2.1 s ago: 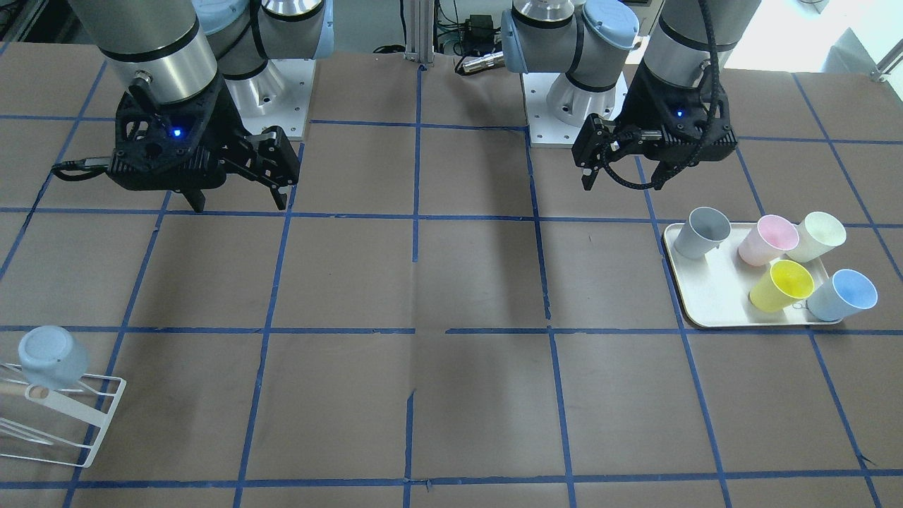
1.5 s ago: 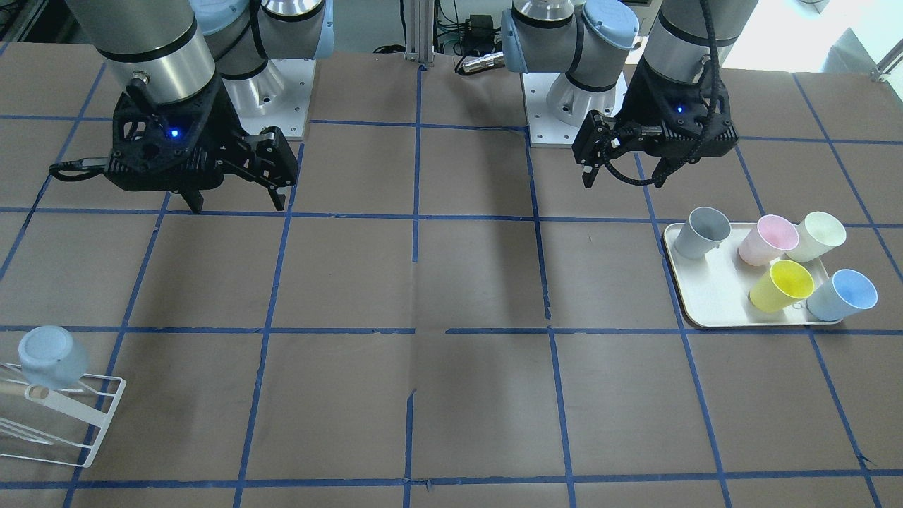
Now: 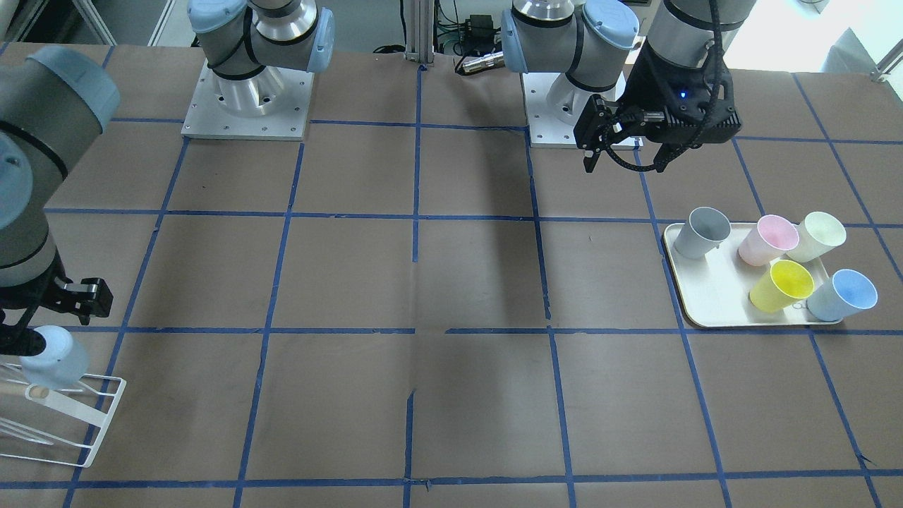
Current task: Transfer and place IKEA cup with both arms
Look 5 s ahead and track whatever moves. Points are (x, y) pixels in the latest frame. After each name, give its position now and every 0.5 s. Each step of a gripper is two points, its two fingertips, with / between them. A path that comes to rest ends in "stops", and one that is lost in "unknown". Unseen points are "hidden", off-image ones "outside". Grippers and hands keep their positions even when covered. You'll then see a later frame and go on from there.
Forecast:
light blue cup: (52, 356) (52, 356) (52, 356) (52, 356) (52, 356) (50, 357) (49, 359) (34, 356) (60, 325) (130, 271) (198, 218)
robot's left gripper: (653, 169)/(590, 170) (654, 171)/(591, 171) (652, 170)/(590, 170) (653, 170)/(590, 171) (652, 170)/(589, 170) (651, 169)/(588, 169) (653, 169)/(590, 170) (653, 169)/(590, 169) (652, 166)/(590, 167) (638, 164)/(579, 158) (567, 146)/(529, 119)
robot's right gripper: (85, 319)/(0, 312) (87, 344)/(8, 337) (93, 350)/(16, 344) (81, 351)/(5, 344) (83, 353)/(8, 346) (85, 355)/(12, 348) (78, 358)/(25, 354) (49, 340)/outside (79, 274)/(20, 274) (171, 240)/(127, 246) (203, 209)/(181, 209)

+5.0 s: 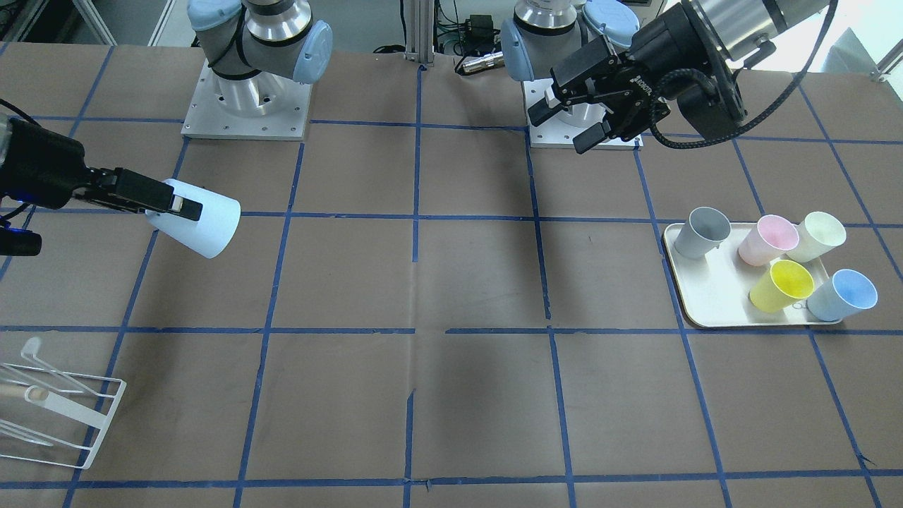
light blue cup: (198, 219) (215, 194) (234, 153) (266, 92) (317, 73) (354, 61) (376, 57) (380, 58) (388, 65) (403, 80) (423, 100)
robot's left gripper: (569, 147)/(530, 120) (504, 131)/(501, 92) (483, 120)/(502, 76) (476, 123)/(495, 64) (457, 112)/(477, 45) (433, 87)/(454, 12) (413, 74)/outside (398, 63)/outside (389, 49)/(397, 1) (387, 37)/(390, 19) (395, 27)/(395, 24)
robot's right gripper: (202, 210)/(180, 210) (218, 179)/(215, 175) (222, 124)/(234, 127) (251, 74)/(265, 87) (304, 57)/(310, 73) (348, 46)/(349, 63) (371, 38)/(368, 57) (375, 38)/(372, 57) (374, 45)/(370, 63) (365, 42)/(362, 65) (338, 77)/(339, 97)

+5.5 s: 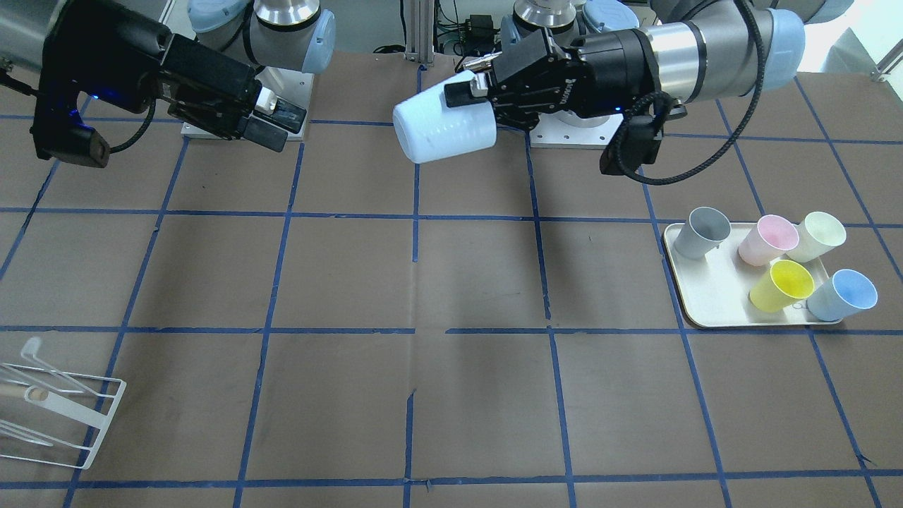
light blue cup: (444, 121) (549, 181) (649, 238) (694, 259) (738, 280) (753, 290) (744, 292) (735, 293) stops
robot's left gripper: (443, 98)/(443, 97) (536, 195)/(535, 195) (636, 229)/(634, 229) (717, 229)/(715, 229) (740, 267)/(738, 266) (741, 282)/(739, 281) (730, 285)/(728, 284) (727, 285)/(725, 285) (730, 285)/(724, 283) (747, 292)/(706, 279) (781, 269)/(725, 256)
robot's right gripper: (304, 121)/(288, 139) (306, 141)/(259, 150) (294, 183)/(229, 180) (260, 217)/(186, 216) (250, 226)/(171, 230) (249, 224)/(170, 229) stops

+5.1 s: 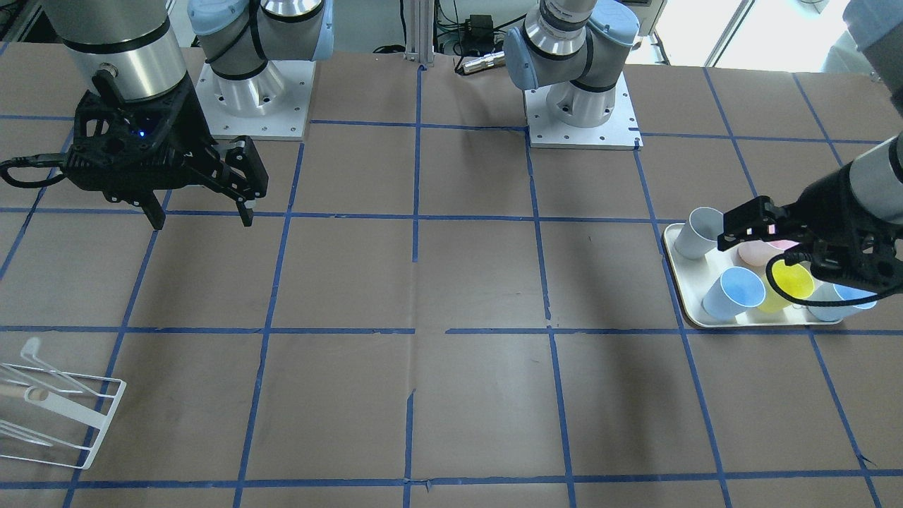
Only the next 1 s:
robot's left gripper: (782, 258)/(722, 245) (746, 204)/(677, 192) (667, 171)/(601, 163)

